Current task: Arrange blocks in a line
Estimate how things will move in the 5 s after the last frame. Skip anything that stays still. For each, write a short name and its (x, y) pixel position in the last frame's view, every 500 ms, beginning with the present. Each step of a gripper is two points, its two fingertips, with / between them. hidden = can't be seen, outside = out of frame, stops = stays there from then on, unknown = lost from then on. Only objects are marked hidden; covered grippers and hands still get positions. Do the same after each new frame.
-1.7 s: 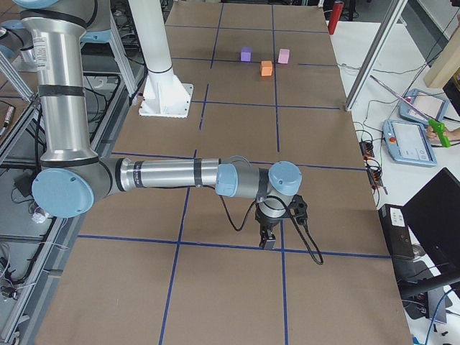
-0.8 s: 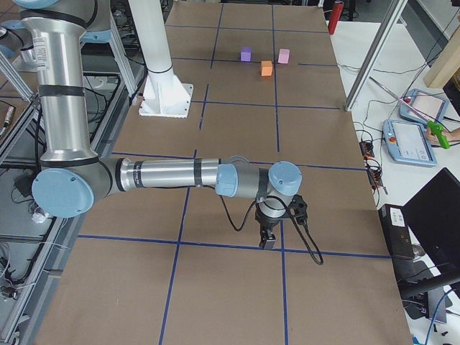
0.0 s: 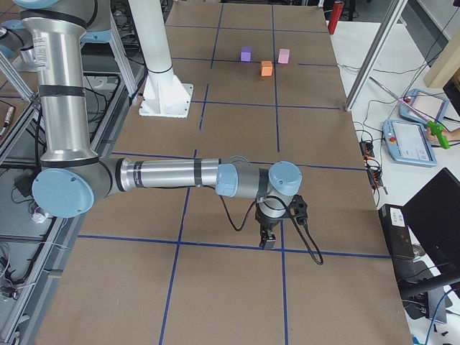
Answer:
right gripper: outside outside outside (266, 45)/(267, 41) (265, 55)/(265, 51) (263, 65)/(264, 61) (264, 67)/(265, 63) (266, 68)/(266, 64) stops

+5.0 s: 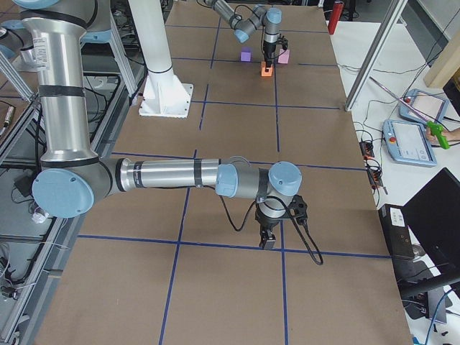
orange cube: (267, 69) (270, 58) (272, 47) (272, 44) (272, 41) (272, 38) (272, 41) (271, 44) (270, 46) (268, 48) (266, 50)
right gripper: (267, 71)/(267, 67) (270, 60)/(270, 56) (273, 49)/(273, 45) (273, 46)/(273, 42) (273, 43)/(273, 39) (272, 40)/(273, 36) (272, 43)/(272, 39) (271, 46)/(271, 42) (270, 48)/(270, 44) (268, 50)/(268, 46) (266, 52)/(266, 48)

